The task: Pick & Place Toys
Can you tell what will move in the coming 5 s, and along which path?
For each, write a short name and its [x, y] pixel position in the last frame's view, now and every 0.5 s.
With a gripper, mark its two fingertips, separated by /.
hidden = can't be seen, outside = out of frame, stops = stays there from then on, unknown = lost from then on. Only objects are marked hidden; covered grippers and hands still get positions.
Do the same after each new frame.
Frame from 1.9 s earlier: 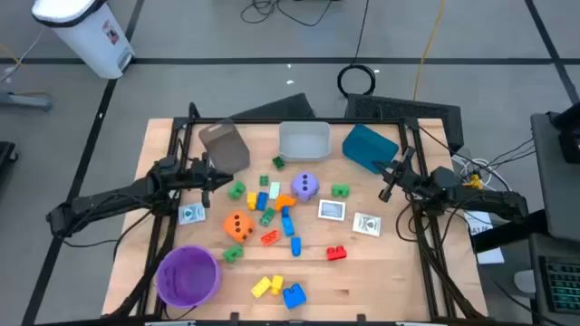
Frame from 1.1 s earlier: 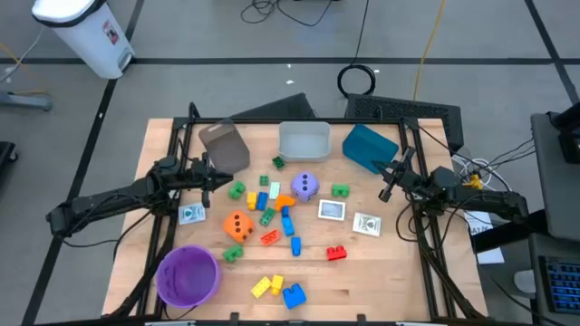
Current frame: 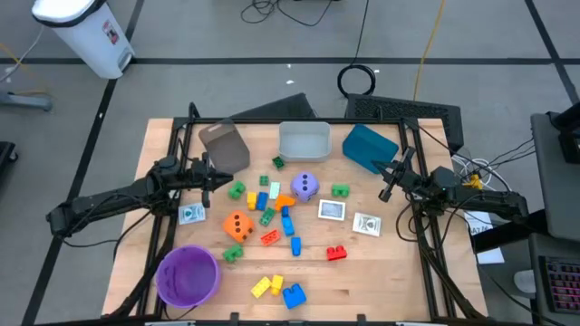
green toy block: [340, 190] [340, 190] [340, 190] [340, 190] [340, 190] [340, 190] [340, 190] [340, 190] [339, 188] [330, 182] [324, 178]
robot's left gripper: [234, 178]/[235, 180] [234, 178]/[235, 180] [234, 178]/[235, 180] [225, 155]/[225, 156] [217, 131]/[218, 133] [244, 131]/[245, 133] [246, 130]/[247, 132] [247, 131]/[247, 133] [246, 130]/[247, 132] [246, 129]/[247, 131] [245, 124]/[245, 126]
robot's right gripper: [367, 165]/[368, 165] [382, 160]/[382, 160] [353, 128]/[353, 128] [325, 133]/[325, 133] [314, 140]/[314, 140] [332, 182]/[333, 181] [332, 197]/[335, 184] [335, 196]/[338, 182] [334, 193]/[336, 184] [319, 173]/[319, 173] [318, 169]/[319, 167]

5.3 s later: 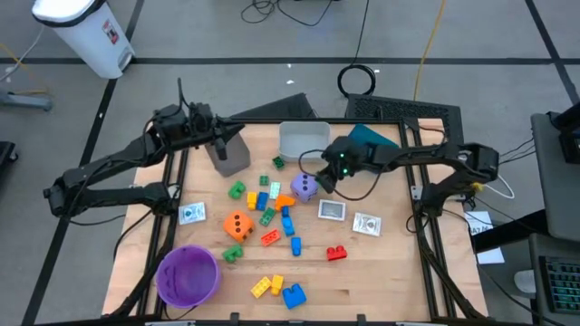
green toy block: hidden hidden hidden hidden hidden [324, 176] [321, 176] [315, 170] [338, 164] [360, 159] [378, 154]
robot's right gripper: [314, 180]/[318, 175] [309, 170]/[317, 163] [311, 180]/[318, 173] [313, 176]/[321, 169] [315, 178]/[323, 171] [320, 183]/[328, 177] [322, 183]/[326, 179] [306, 169]/[308, 165] [349, 139]/[353, 137] [372, 159]/[377, 157] [375, 164]/[381, 161]

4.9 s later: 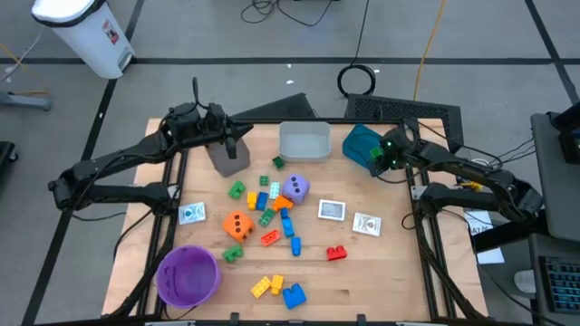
red toy block: [336, 253] [336, 253] [336, 253] [336, 253] [336, 252] [336, 252] [333, 248] [335, 199] [357, 155] [373, 149] [378, 154]
robot's left gripper: [254, 124]/[254, 126] [256, 122]/[257, 124] [256, 122]/[257, 124] [258, 130]/[260, 134] [256, 136]/[259, 144] stops
robot's right gripper: [375, 163]/[381, 160] [367, 159]/[378, 155] [334, 150]/[337, 144] [325, 212]/[325, 203] [337, 257]/[333, 245] [340, 259]/[336, 247] [336, 252]/[333, 243] [326, 205]/[327, 195] [362, 154]/[369, 148] [373, 155]/[381, 151] [380, 154]/[389, 150]

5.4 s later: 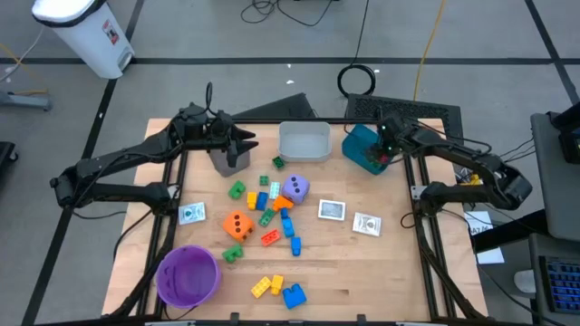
robot's right gripper: [369, 150]/[381, 147] [326, 132]/[329, 126] [323, 200]/[323, 186] [334, 219]/[335, 204] [332, 221]/[333, 203] [331, 216]/[333, 197] [330, 209]/[333, 191] [328, 215]/[333, 198] [342, 220]/[348, 205] [339, 209]/[343, 198] [328, 207]/[331, 195]

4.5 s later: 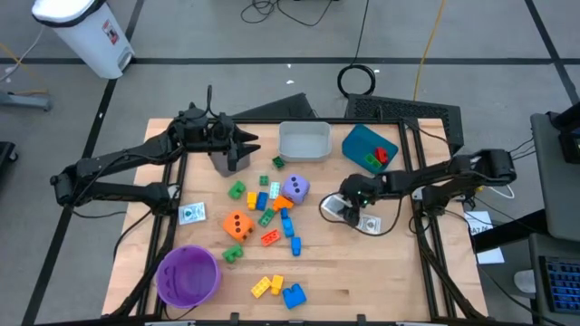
card box with white border: [336, 206] [338, 206] [339, 206] [339, 206] [339, 206] [339, 206] [339, 206] [338, 204] [335, 195] [331, 186] [321, 157]
robot's right gripper: [339, 209]/[343, 198] [328, 207]/[331, 195] [318, 195]/[317, 179] [319, 201]/[321, 187] [313, 205]/[314, 193] [329, 205]/[333, 192] [336, 217]/[343, 195] [338, 215]/[348, 196] [338, 215]/[348, 197] [333, 211]/[340, 197] [319, 159]/[325, 142]

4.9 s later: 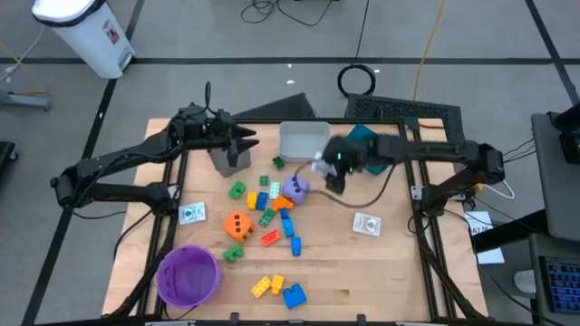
card box with white border: [324, 167] [309, 120] [304, 135] [305, 145] stops
robot's left gripper: [257, 133]/[259, 141] [258, 129]/[260, 137] [258, 130]/[260, 138] [258, 130]/[260, 138] [258, 131]/[260, 139] [248, 158]/[250, 165] [227, 182]/[233, 188] [230, 190]/[237, 196] [230, 189]/[239, 193] [232, 185]/[241, 189] [230, 184]/[242, 189]
robot's right gripper: [324, 173]/[330, 157] [309, 129]/[314, 115] [305, 144]/[309, 130] [308, 154]/[311, 140] [304, 146]/[310, 127] [298, 146]/[304, 124] [299, 160]/[307, 141] [307, 163]/[314, 143] [327, 166]/[333, 145] [334, 173]/[341, 154] [332, 172]/[340, 154]

